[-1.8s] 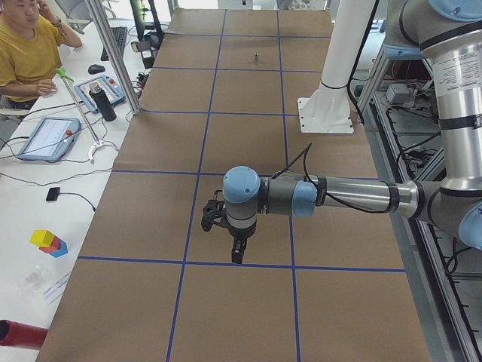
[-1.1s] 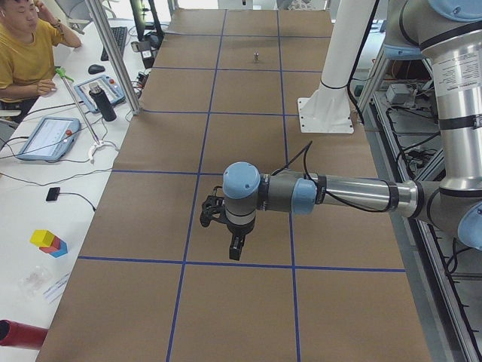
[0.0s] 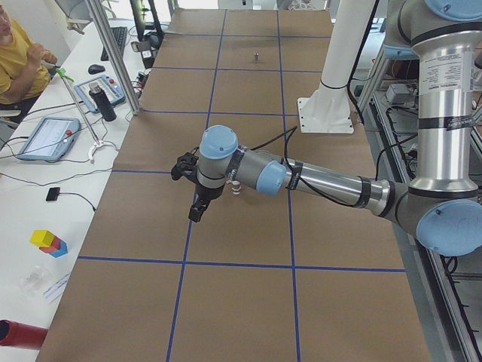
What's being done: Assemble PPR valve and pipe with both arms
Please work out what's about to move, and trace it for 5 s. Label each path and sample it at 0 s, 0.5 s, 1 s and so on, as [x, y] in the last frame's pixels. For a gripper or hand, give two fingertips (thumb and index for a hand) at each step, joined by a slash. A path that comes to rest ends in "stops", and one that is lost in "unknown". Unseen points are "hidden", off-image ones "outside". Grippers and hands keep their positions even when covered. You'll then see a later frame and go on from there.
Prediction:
white PPR valve: [236, 185] [236, 185] [236, 185] [236, 185] [236, 185] [236, 185] [236, 185] [235, 180] [238, 148] [241, 115] [241, 106]
hand on the left: [40, 48]/[44, 51] [16, 20]/[18, 11] [14, 19]/[16, 8] [16, 21]/[17, 11] [15, 22]/[18, 13] [16, 22]/[20, 16] [18, 21]/[23, 19] [18, 21]/[21, 13] [20, 23]/[22, 15] [22, 26]/[24, 17] [23, 28]/[26, 20]
hand on the right: [44, 54]/[42, 60] [42, 58]/[52, 66] [44, 59]/[53, 68] [46, 61]/[55, 69] [48, 63]/[57, 69] stops
robot's left gripper: [197, 219]/[212, 199] [202, 196]/[213, 176] [220, 188]/[228, 170] [230, 187]/[237, 171] [235, 189]/[241, 173] [235, 191]/[241, 176] [235, 190]/[240, 177] [235, 184]/[238, 176] [232, 152]/[234, 145] [244, 114]/[244, 108] [240, 104]/[240, 98]

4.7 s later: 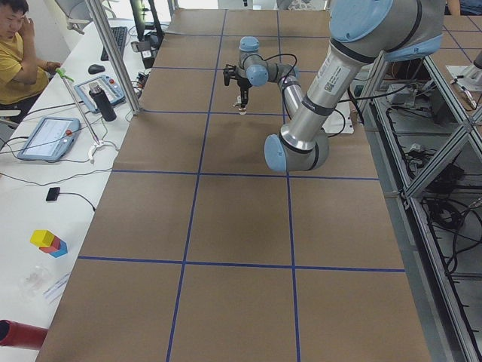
hand on the left: [23, 26]/[25, 18] [23, 28]/[26, 21] [24, 30]/[27, 24] [31, 38]/[36, 34] [45, 52]/[53, 52] [46, 55]/[55, 57] [32, 46]/[42, 49] [19, 37]/[29, 41] [19, 40]/[29, 43] [20, 43]/[30, 46] [22, 46]/[31, 49]
hand on the right: [51, 65]/[60, 69] [51, 65]/[60, 69] [51, 65]/[60, 69] [51, 65]/[60, 68] [51, 65]/[58, 68] [44, 59]/[51, 62] [30, 46]/[37, 48] [15, 34]/[23, 35] [17, 38]/[25, 38] [19, 43]/[27, 42] [21, 47]/[29, 46]
robot's left gripper: [243, 109]/[243, 102] [240, 105]/[239, 99] [239, 107]/[239, 101] [239, 109]/[238, 100] [236, 104]/[236, 91] [231, 108]/[234, 95] [208, 133]/[218, 121] [184, 184]/[199, 169] [171, 254]/[189, 232] [184, 275]/[201, 249] [184, 274]/[201, 248]
robot's right gripper: [246, 7]/outside [246, 7]/outside [246, 7]/outside [246, 7]/[246, 0] [246, 7]/[246, 0] [243, 7]/[242, 1] [237, 7]/[234, 1] [237, 10]/[234, 5] [238, 24]/[237, 17] [246, 43]/[245, 36] [252, 52]/[250, 45]

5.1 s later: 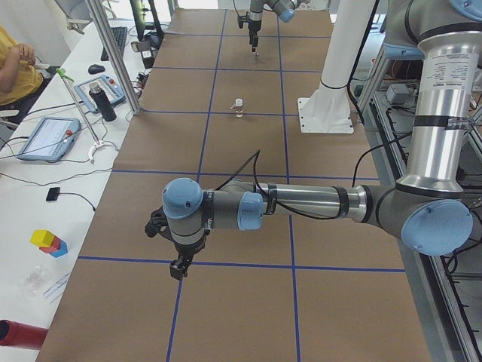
small metal pipe fitting: [256, 57] [256, 57] [256, 57] [256, 58] [255, 58] [251, 59] [242, 61] [239, 70] [238, 80] [236, 90] [237, 94]
hand on the left: [22, 46]/[32, 50] [22, 44]/[32, 47] [23, 41]/[33, 45] [25, 37]/[34, 40] [26, 32]/[35, 35] [26, 33]/[36, 35] [24, 40]/[35, 42] [29, 54]/[38, 56] [34, 70]/[43, 72] [40, 86]/[48, 89] [42, 92]/[49, 94]
hand on the right: [22, 48]/[29, 47] [23, 50]/[30, 49] [24, 51]/[31, 52] [23, 45]/[31, 45] [22, 37]/[31, 35] [22, 33]/[30, 29] [21, 33]/[30, 28] [28, 42]/[36, 39] [37, 53]/[44, 54] [46, 65]/[52, 68] [43, 68]/[48, 73]
robot's left gripper: [184, 274]/[201, 248] [184, 273]/[201, 248] [184, 273]/[201, 247] [184, 274]/[201, 248] [185, 274]/[201, 248] [188, 277]/[203, 250] [205, 270]/[212, 241] [213, 264]/[216, 235] stops
robot's right gripper: [253, 52]/[251, 46] [256, 56]/[254, 51] [258, 58]/[256, 53] [258, 59]/[256, 55] [257, 58]/[256, 56] [253, 59]/[252, 57] [243, 61]/[242, 58] [237, 64]/[237, 61] [234, 75]/[235, 72] [233, 88]/[236, 85] [237, 95]/[240, 92]

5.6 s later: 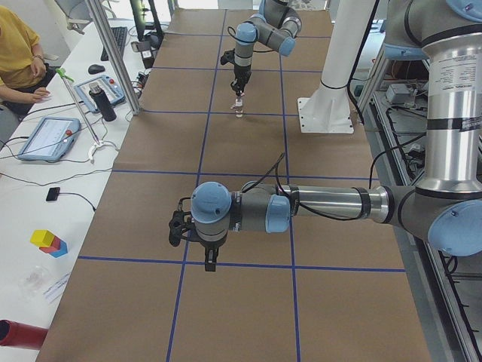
hand on the right: [33, 66]/[35, 75] [35, 64]/[36, 73] [37, 64]/[38, 73] [41, 67]/[42, 76] [45, 66]/[47, 75] [50, 63]/[52, 71] [55, 60]/[56, 68] stops
robot's left gripper: [212, 263]/[215, 234] [211, 263]/[214, 234] [210, 262]/[213, 233] [210, 262]/[213, 233] [209, 261]/[213, 232] [209, 261]/[213, 233] [209, 263]/[213, 234] [204, 264]/[212, 238] [208, 261]/[216, 234] [213, 263]/[220, 236] [220, 273]/[227, 246]
robot's right gripper: [238, 96]/[241, 93] [238, 95]/[241, 93] [238, 95]/[241, 93] [239, 96]/[242, 93] [239, 97]/[242, 93] [231, 91]/[239, 81] [209, 59]/[215, 50] [207, 25]/[208, 16] [219, 1]/outside outside outside

